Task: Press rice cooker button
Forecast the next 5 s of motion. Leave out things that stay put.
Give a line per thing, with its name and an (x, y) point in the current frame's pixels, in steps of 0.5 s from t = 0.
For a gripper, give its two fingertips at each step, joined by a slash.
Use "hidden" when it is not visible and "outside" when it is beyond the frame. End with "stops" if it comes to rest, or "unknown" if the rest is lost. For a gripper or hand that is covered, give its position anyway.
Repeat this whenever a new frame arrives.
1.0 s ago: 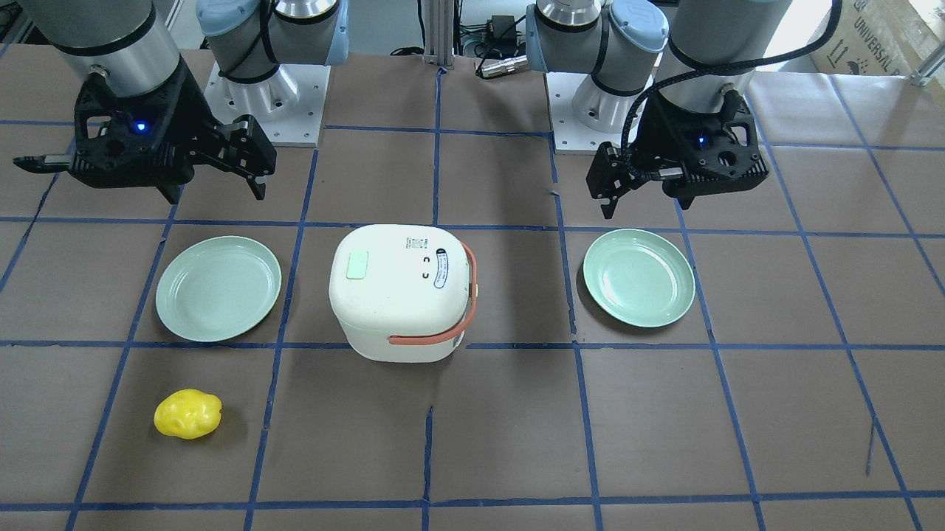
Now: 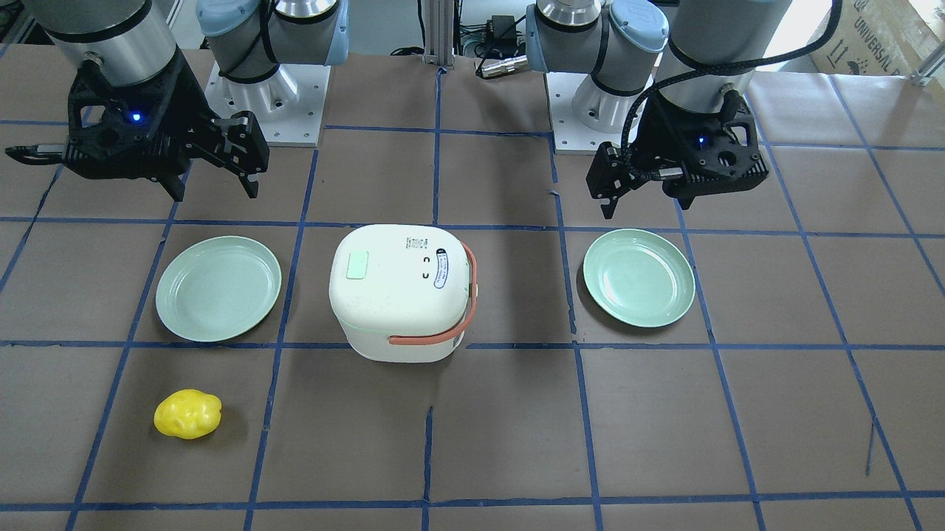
robot's right gripper: (244, 187)/(173, 188) (223, 192)/(206, 193) (247, 179)/(246, 179) (311, 185)/(311, 185) (333, 221)/(333, 221) (347, 245)/(347, 245) (347, 260)/(347, 260) (348, 264)/(347, 264) (349, 270)/(349, 270) stops

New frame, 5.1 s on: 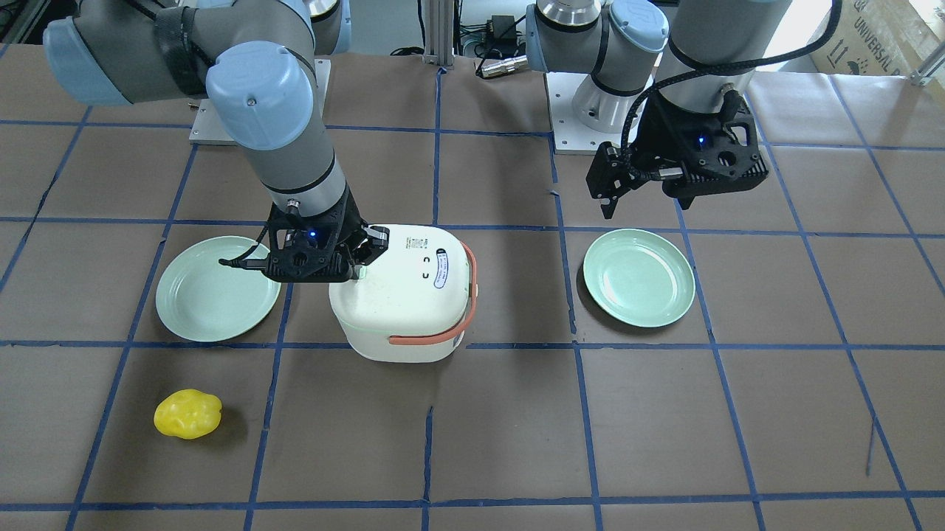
robot's right gripper: (347, 272)/(347, 272) (348, 274)/(348, 274) (348, 275)/(348, 274) (349, 273)/(349, 273) (349, 270)/(349, 270) (350, 270)/(349, 270) (335, 250)/(326, 250) (247, 209)/(229, 208) (240, 201)/(164, 200) (245, 204)/(158, 203) (246, 221)/(159, 219)

